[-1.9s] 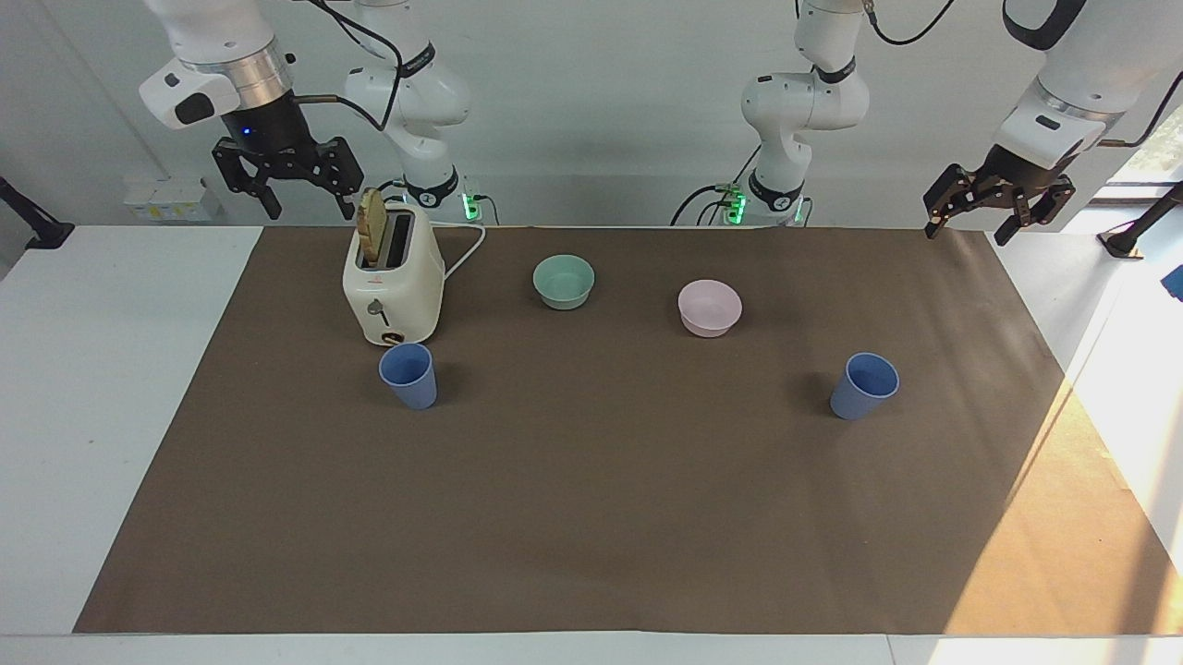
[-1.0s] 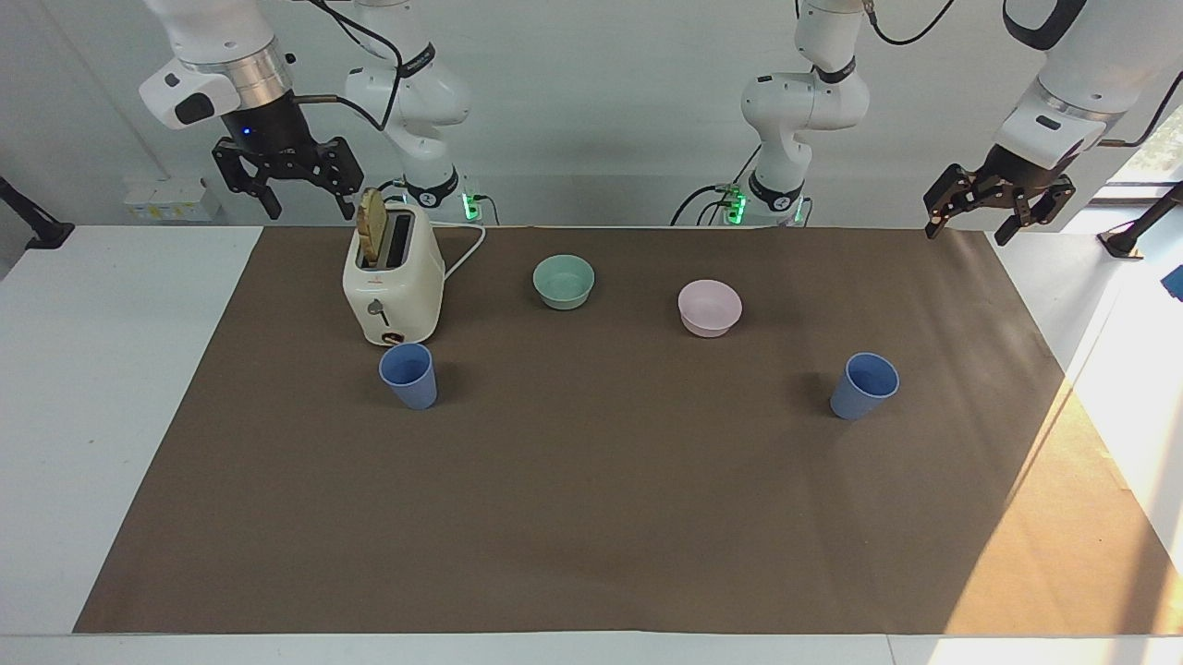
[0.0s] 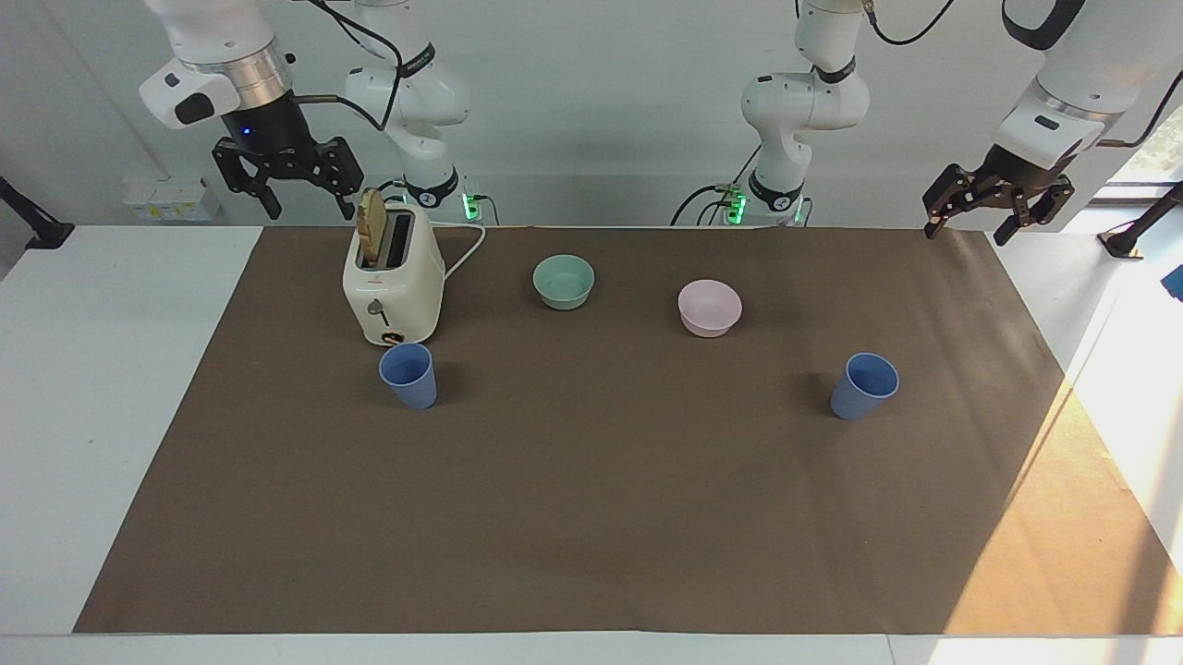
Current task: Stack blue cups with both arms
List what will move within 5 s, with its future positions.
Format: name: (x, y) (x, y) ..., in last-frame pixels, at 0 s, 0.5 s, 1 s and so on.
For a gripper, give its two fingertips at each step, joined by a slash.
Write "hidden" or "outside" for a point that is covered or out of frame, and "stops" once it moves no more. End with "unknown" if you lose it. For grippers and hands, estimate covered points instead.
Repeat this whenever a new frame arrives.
blue cup: (863, 386) (863, 386) (863, 386) (863, 386) (863, 386) (863, 386) (863, 386) (864, 388) (866, 395) (808, 396) (694, 384)
robot's left gripper: (932, 235)/(997, 241) (932, 235)/(997, 241) (932, 235)/(997, 241) (929, 234)/(994, 240) (926, 254)/(991, 260) (906, 312)/(968, 317) (893, 357)/(952, 362) (879, 393)/(925, 396) (892, 397)/(898, 398) (848, 398)/(851, 398) (714, 388)/(717, 388)

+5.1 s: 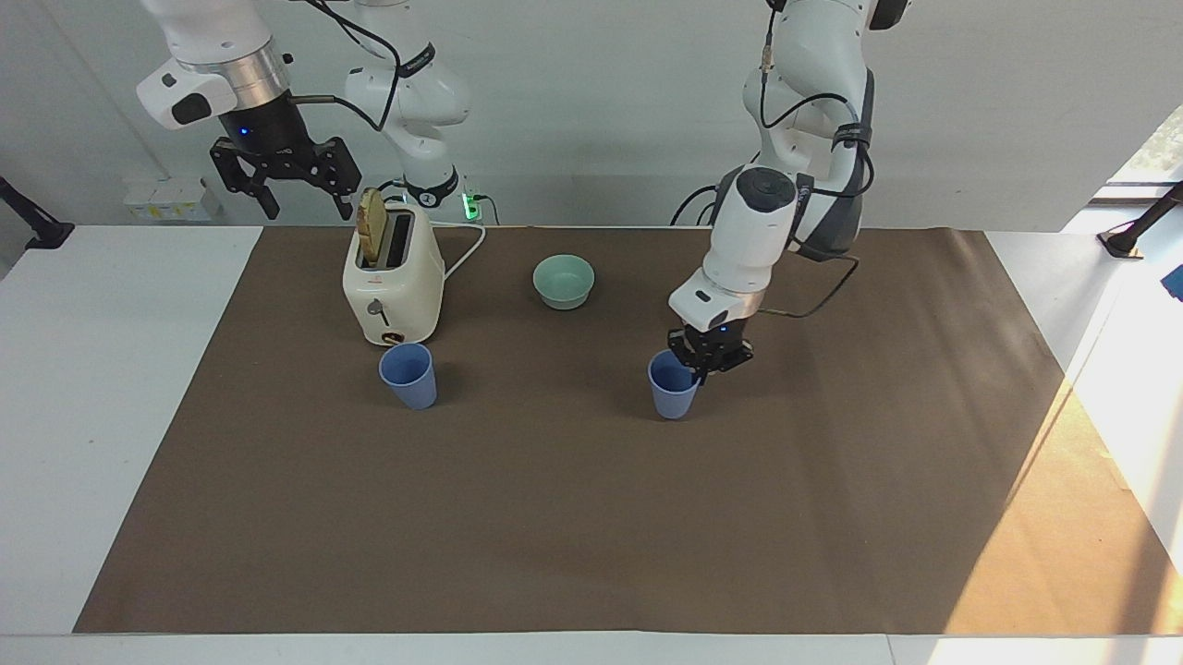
blue cup: (675, 382) (636, 370) stops
blue cup: (408, 375) (408, 375) (408, 375) (408, 375) (408, 375) (408, 375) (408, 375) (405, 378) (420, 369) (593, 320) (640, 315)
robot's left gripper: (695, 383)/(698, 383) (650, 368)/(666, 371) (689, 347)/(743, 354) (806, 319)/(866, 326) (932, 295)/(999, 296) (940, 264)/(1007, 267) (940, 261)/(1007, 263) (940, 260)/(1006, 263) (940, 260)/(1006, 263) (940, 260)/(1006, 263) (949, 260)/(1015, 261)
robot's right gripper: (277, 214)/(345, 215) (273, 215)/(340, 216) (277, 243)/(342, 245) (312, 310)/(368, 312) (334, 367)/(386, 370) (350, 368)/(401, 371) (371, 372)/(392, 373) (380, 371)/(382, 371) (440, 344)/(443, 344) (568, 307)/(571, 307) (620, 312)/(623, 312)

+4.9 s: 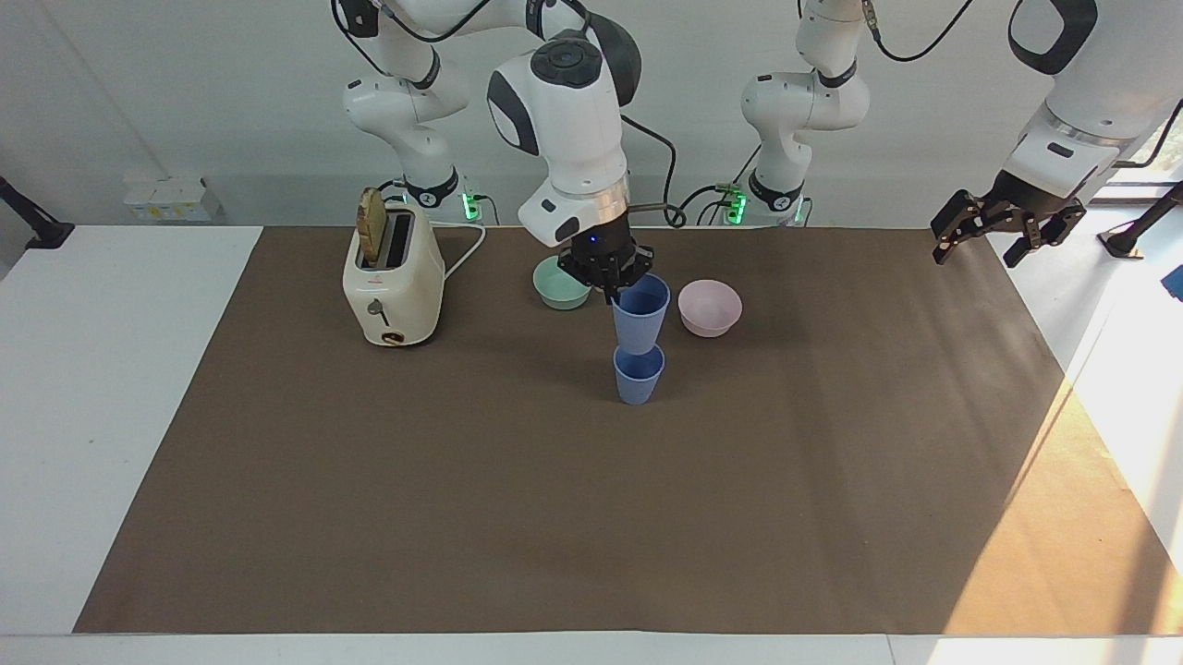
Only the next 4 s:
blue cup: (640, 312) (641, 333) (641, 345) (640, 359) stops
robot's left gripper: (946, 260)/(1012, 262) (966, 258)/(1031, 258) stops
robot's right gripper: (617, 307)/(620, 307) (616, 327)/(619, 327) (611, 328)/(622, 329) (576, 327)/(629, 332) (447, 335)/(510, 330) (361, 288)/(430, 284) (320, 257)/(387, 255) (310, 256)/(376, 253) (314, 248)/(381, 245)

